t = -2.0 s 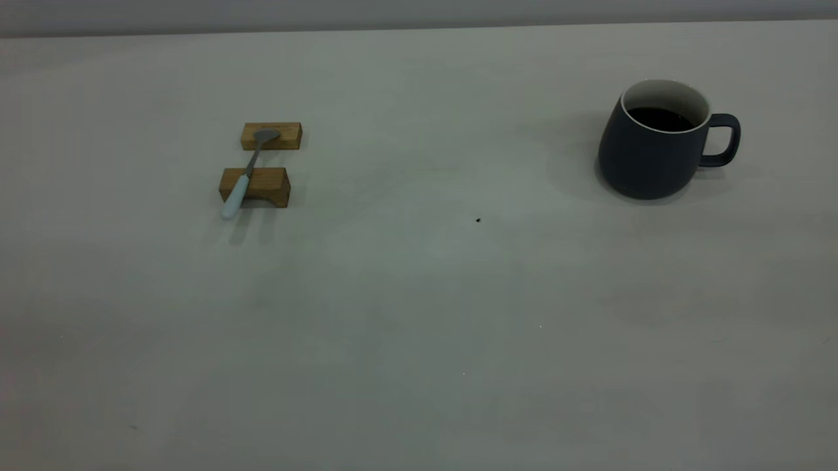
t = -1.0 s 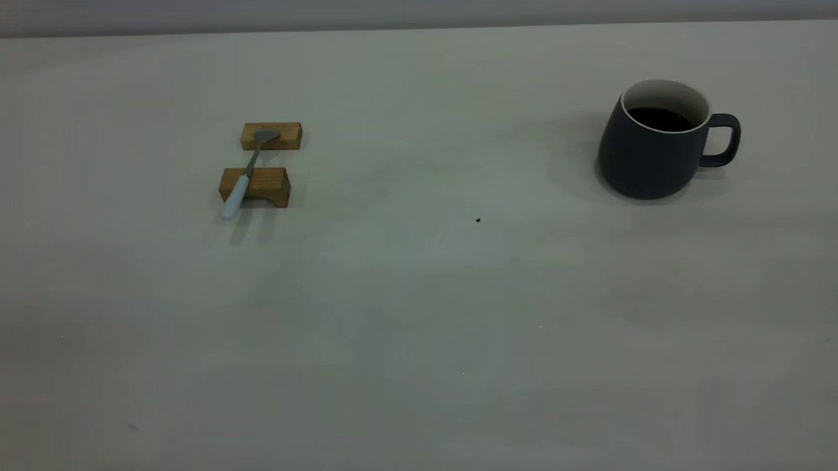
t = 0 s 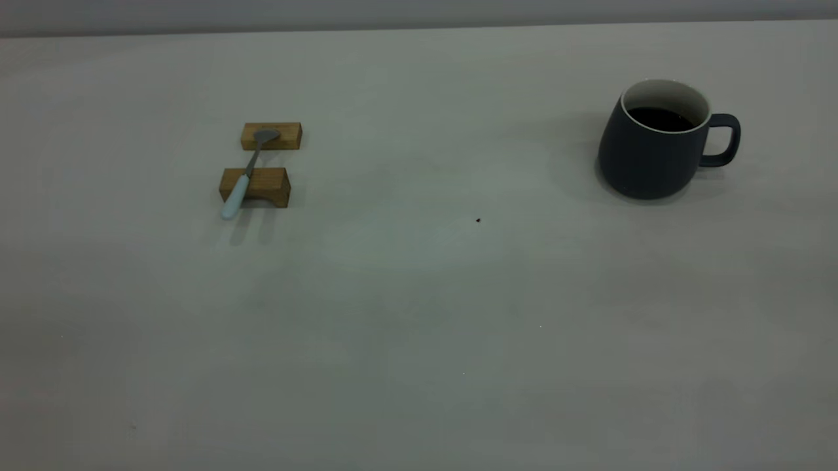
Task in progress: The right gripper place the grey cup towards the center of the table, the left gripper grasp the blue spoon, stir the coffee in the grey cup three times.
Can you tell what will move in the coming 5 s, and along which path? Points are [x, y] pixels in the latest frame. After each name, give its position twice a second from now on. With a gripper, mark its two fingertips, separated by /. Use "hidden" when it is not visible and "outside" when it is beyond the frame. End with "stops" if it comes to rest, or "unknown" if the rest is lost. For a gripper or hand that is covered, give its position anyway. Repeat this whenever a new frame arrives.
dark grey cup: [661, 140] [661, 140] [661, 140] [661, 140] [661, 140] [661, 140] [661, 140] [648, 137] [604, 132] [526, 132] [488, 135]
robot's right gripper: outside outside [790, 68]/[836, 31] [767, 121]/[784, 74] [763, 143]/[780, 100] [748, 145]/[764, 102] [730, 146]/[746, 103] [706, 157]/[720, 113] [657, 154]/[666, 108] [575, 153]/[584, 104] [492, 161]/[503, 112]

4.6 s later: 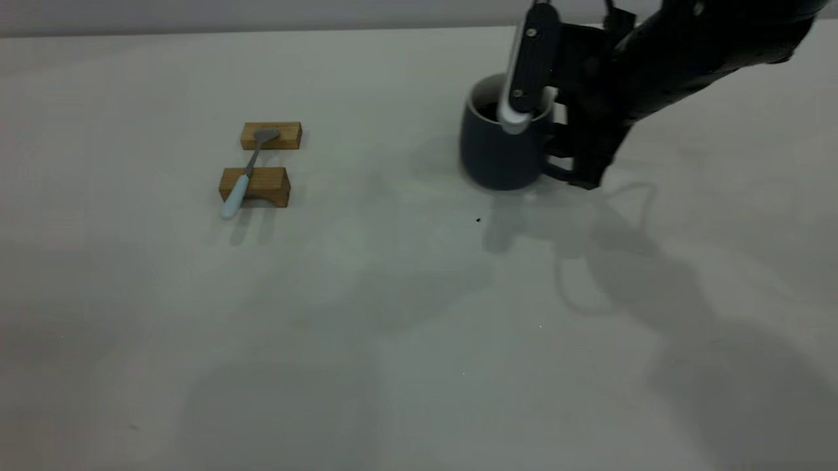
dark grey cup: [511, 132] [482, 135] [454, 139] [431, 141] stops
robot's right gripper: [558, 151]/[567, 102] [476, 160]/[488, 110] [474, 171]/[489, 123] [533, 65]/[572, 29] outside outside outside outside stops

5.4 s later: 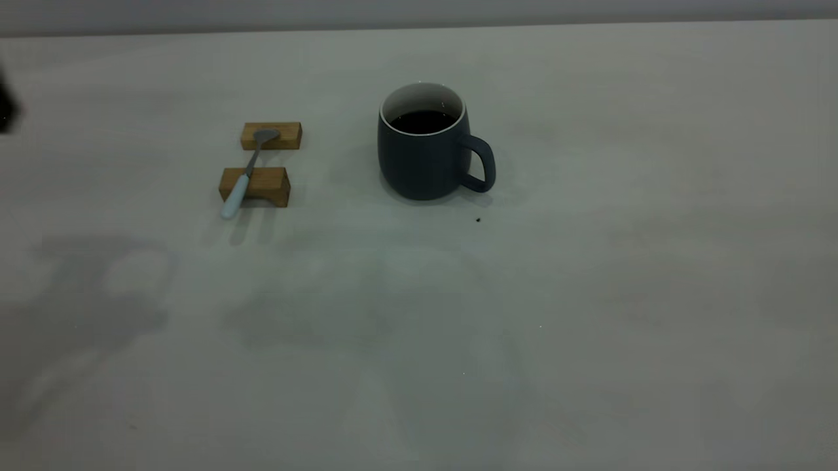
blue-handled spoon: [247, 174] [247, 174] [247, 174] [247, 174] [247, 174] [247, 174] [250, 174] [243, 174] [240, 84] hidden hidden
robot's left gripper: outside/[5, 116] [131, 149]/[193, 145] [183, 176]/[241, 173] [196, 200]/[252, 196] [206, 210]/[260, 206] [215, 208]/[267, 204] [220, 213]/[266, 210] [233, 217]/[246, 216] [239, 120]/[253, 116] outside outside

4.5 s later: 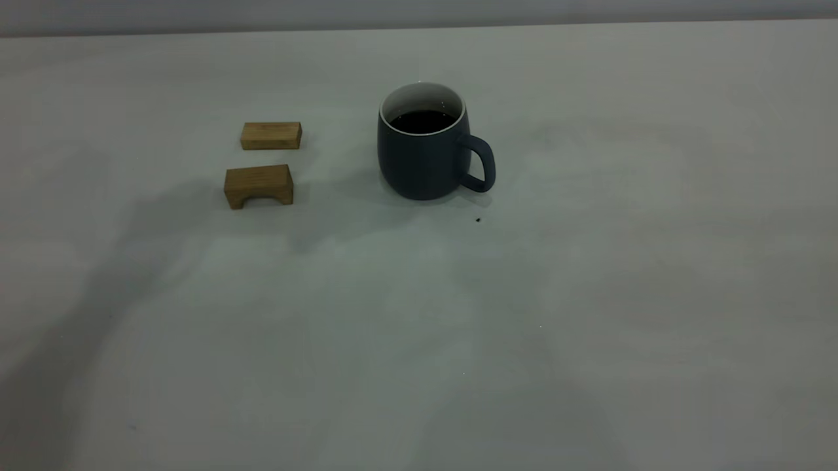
blue-handled spoon: hidden hidden hidden [415, 65] [405, 79] [419, 87] [433, 95] [447, 103] [438, 106] [427, 109] [418, 108]
robot's left gripper: outside outside outside outside [441, 26]/[436, 21] [471, 55]/[466, 50] [447, 63]/[444, 57] [482, 74]/[478, 69] [445, 64]/[441, 59] [475, 86]/[472, 80] [433, 72]/[431, 67]

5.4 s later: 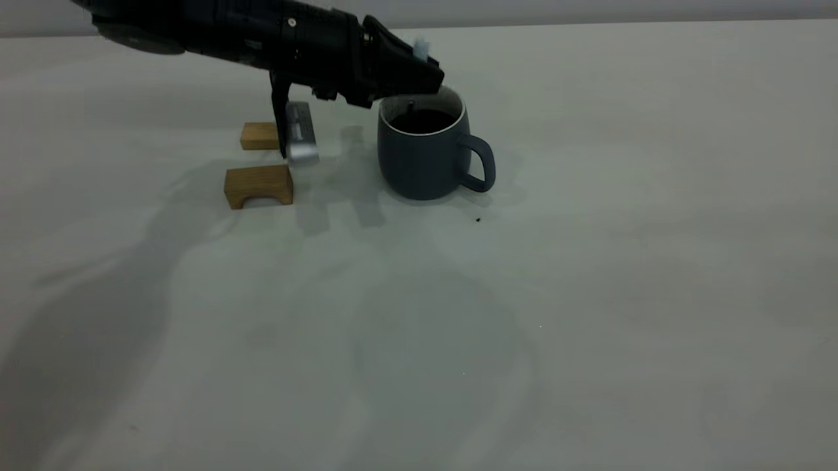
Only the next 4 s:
blue-handled spoon: [411, 106] [425, 107] [439, 107] stops
robot's left gripper: [439, 81]/[435, 73] [435, 68]/[429, 41] outside outside outside outside outside outside outside

